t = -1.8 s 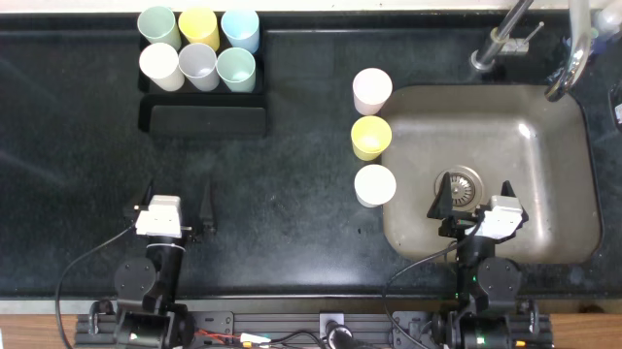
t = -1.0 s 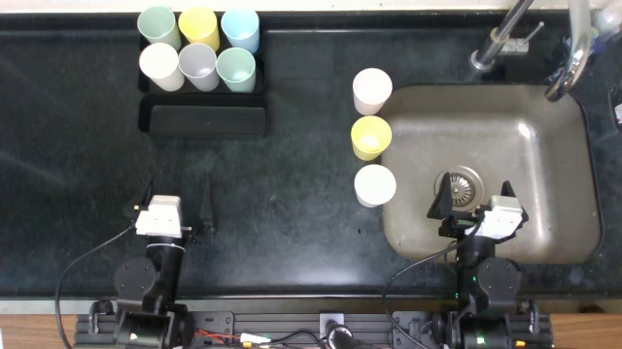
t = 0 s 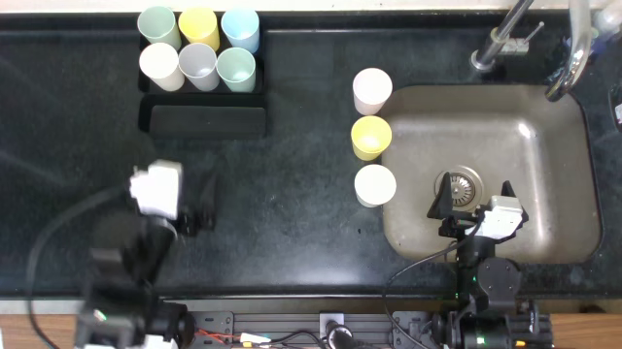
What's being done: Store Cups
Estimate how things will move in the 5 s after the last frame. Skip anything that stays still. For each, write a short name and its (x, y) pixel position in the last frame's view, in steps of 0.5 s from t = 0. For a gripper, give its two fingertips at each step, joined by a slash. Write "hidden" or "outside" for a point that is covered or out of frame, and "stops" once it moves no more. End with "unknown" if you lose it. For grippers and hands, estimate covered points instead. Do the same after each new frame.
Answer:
pink cup: (371, 91) (371, 91) (371, 91) (371, 91) (371, 91) (365, 86) (267, 76) (139, 79) (152, 98) (154, 103) (153, 104)
left gripper: (156, 164)/(215, 168) (219, 134)/(275, 135) (282, 103)/(334, 102) (326, 87)/(368, 84) (342, 91)/(362, 89) (345, 88)/(352, 87) (248, 82)/(253, 79) (120, 92)/(126, 87) (133, 107)/(139, 103) (136, 111)/(142, 107) (135, 113)/(141, 109)

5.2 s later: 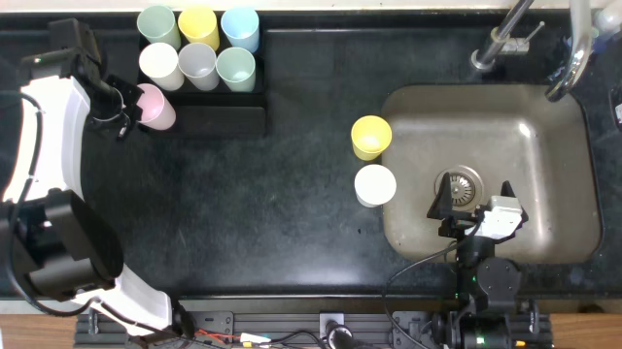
yellow cup: (370, 138) (370, 138) (370, 138) (370, 138) (370, 138) (370, 138) (367, 139) (257, 114) (198, 101) stops
left gripper: (135, 115)/(141, 111) (137, 116)/(146, 111) (211, 130)/(234, 122) (284, 144)/(322, 134) (329, 152)/(374, 143) (332, 152)/(371, 145) (343, 149)/(357, 146) (240, 124)/(247, 121) (183, 111)/(189, 107) stops

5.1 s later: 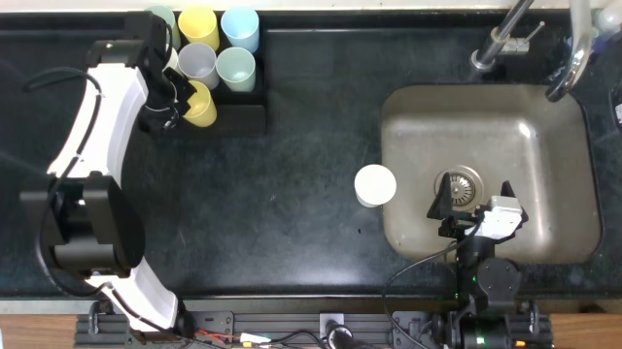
left gripper: (180, 112)/(186, 108) (158, 129)/(197, 102) (123, 159)/(168, 136) (69, 217)/(128, 209) (112, 167)/(178, 165) (148, 181)/(206, 181) (142, 177)/(198, 177) stops
right gripper: (447, 172)/(506, 180) (447, 172)/(506, 180) (447, 172)/(506, 180) (447, 172)/(506, 180) (446, 172)/(505, 180) (446, 172)/(505, 180) (446, 172)/(505, 180) (446, 172)/(505, 180) (445, 172)/(504, 180) (451, 173)/(512, 176) (440, 178)/(495, 175)

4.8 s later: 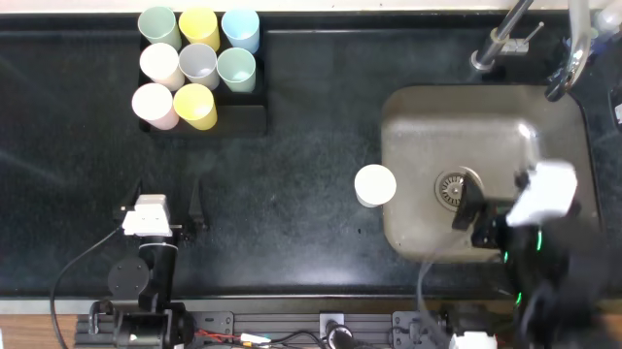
white cup: (374, 185) (374, 185) (374, 185) (374, 185) (372, 185) (353, 174) (291, 128) (247, 102) (245, 107) (246, 109) (248, 111)
right gripper: (466, 173)/(528, 171) (399, 186)/(446, 180) (383, 180)/(409, 169) (383, 181)/(399, 173) (384, 180)/(390, 176) (366, 166)/(371, 162) (303, 125)/(309, 121) (259, 100)/(264, 96) (257, 105)/(262, 101) stops

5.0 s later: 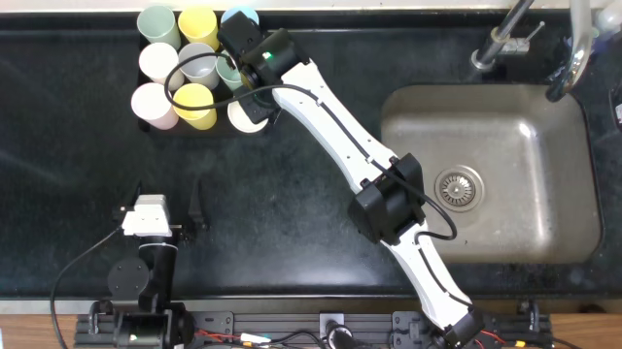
right gripper: (259, 109)/(265, 105) (261, 110)/(267, 106) (250, 116)/(277, 100) (267, 90)/(308, 72) (357, 80)/(404, 73) (418, 131)/(473, 134) (439, 154)/(499, 158) (443, 163)/(504, 166) (435, 166)/(492, 169) (430, 171)/(486, 175) (429, 173)/(485, 176)

